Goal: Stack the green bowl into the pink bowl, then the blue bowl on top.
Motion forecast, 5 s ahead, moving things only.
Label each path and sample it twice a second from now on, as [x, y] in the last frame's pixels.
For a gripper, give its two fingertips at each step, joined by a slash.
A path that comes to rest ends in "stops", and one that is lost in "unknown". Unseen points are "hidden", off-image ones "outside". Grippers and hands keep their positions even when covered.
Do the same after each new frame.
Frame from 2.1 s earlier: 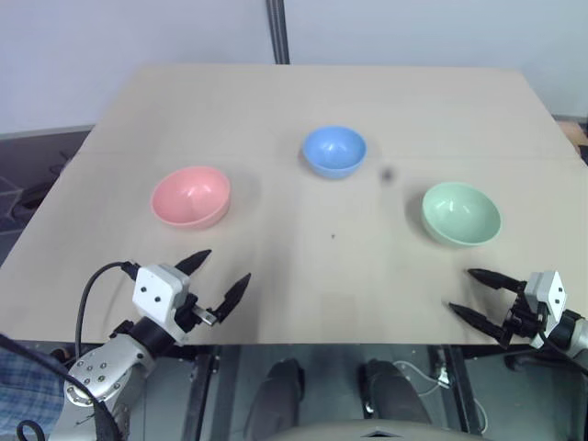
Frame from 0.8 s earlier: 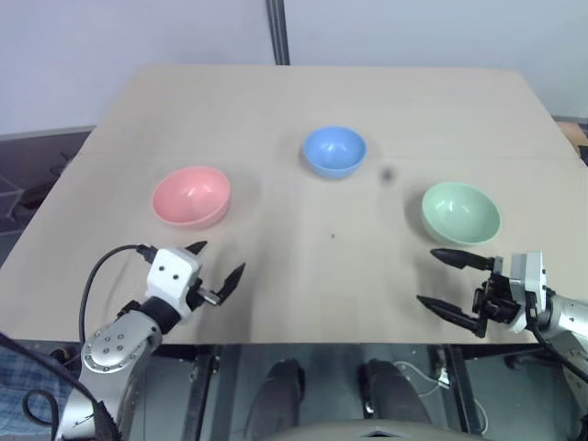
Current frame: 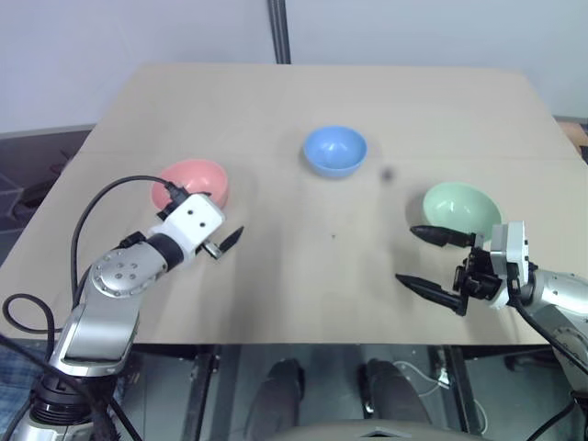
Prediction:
pink bowl: [190, 189] [189, 190] [190, 190] [192, 190] [194, 191] [200, 188] [254, 189] [329, 217] [330, 236] [327, 232] [324, 213]
left gripper: [211, 194]/[244, 226] [200, 199]/[233, 231] [193, 207]/[226, 239] [203, 200]/[228, 229] [217, 210]/[230, 227] [224, 216]/[228, 222] [268, 219]/[271, 224] [328, 252]/[324, 261] [328, 255]/[316, 280] [324, 226]/[312, 271] [298, 177]/[307, 220]
right gripper: [410, 229]/[395, 275] [412, 226]/[394, 268] [417, 217]/[394, 254] [423, 203]/[396, 234] [429, 213]/[401, 240] [431, 215]/[402, 240] [426, 221]/[401, 249] [424, 223]/[400, 253] [424, 229]/[400, 264] [423, 228]/[400, 265] [422, 223]/[399, 260]

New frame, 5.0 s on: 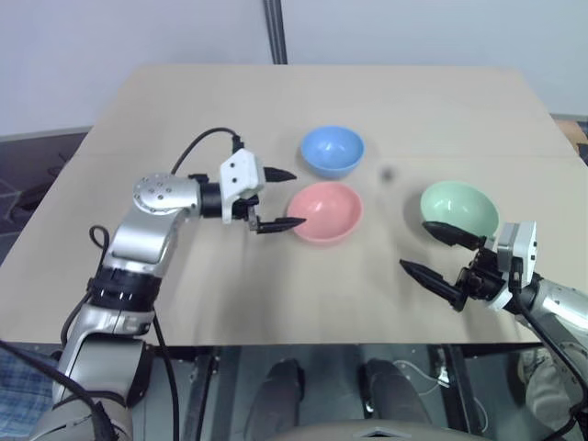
green bowl: [461, 215] [460, 216] [455, 217] [450, 216] [451, 216] [454, 211] [410, 196] [358, 185] [329, 197] [329, 213] [326, 212]
left gripper: [298, 177]/[307, 220] [285, 210]/[284, 257] [279, 231]/[272, 282] [282, 230]/[276, 281] [280, 232]/[276, 282] [280, 232]/[276, 282] [276, 222]/[273, 272] [246, 205]/[251, 254] [198, 191]/[215, 237] [190, 191]/[210, 236] [191, 187]/[213, 229]
right gripper: [422, 223]/[399, 260] [441, 221]/[415, 252] [452, 230]/[426, 260] [445, 218]/[420, 250] [437, 218]/[414, 249] [429, 230]/[423, 235] [391, 222]/[387, 230] [346, 218]/[345, 228] [317, 218]/[318, 240] [313, 179]/[312, 219] [316, 134]/[307, 170]

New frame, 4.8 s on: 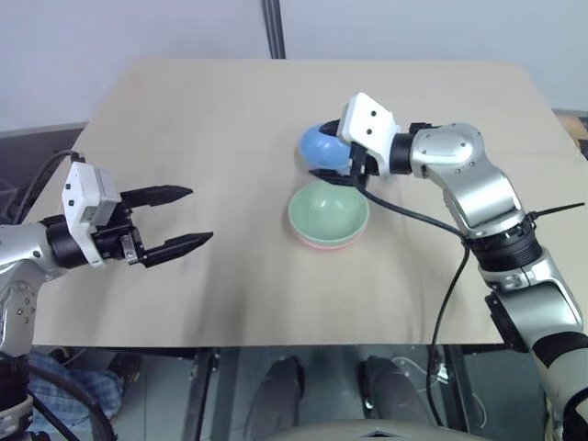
pink bowl: [328, 218] [324, 217] [320, 217] [312, 227] [308, 232] [311, 231] [311, 231] [311, 231] [311, 231] [311, 231] [315, 229]
green bowl: [328, 213] [324, 209] [320, 205] [313, 219] [308, 226] [311, 225] [311, 225] [311, 225] [311, 225] [311, 225] [315, 224]
blue bowl: [332, 149] [326, 148] [319, 147] [317, 141] [316, 122] [306, 135] [304, 160] [311, 180] [312, 212] stops
left gripper: [194, 190]/[214, 233] [186, 183]/[211, 222] [179, 175]/[209, 210] [177, 171]/[209, 204] [184, 168]/[214, 203] [209, 163]/[233, 202] [225, 152]/[242, 191] [237, 145]/[252, 184] [239, 148]/[253, 186] [243, 152]/[257, 190] [225, 180]/[244, 217]
right gripper: [318, 130]/[308, 171] [313, 141]/[305, 170] [308, 153]/[303, 169] [307, 162]/[303, 168] [304, 151]/[301, 159] [297, 173]/[294, 184] [296, 200]/[292, 211] [296, 213]/[295, 228] [297, 195]/[295, 248] [334, 152]/[323, 198] [388, 165]/[374, 206]

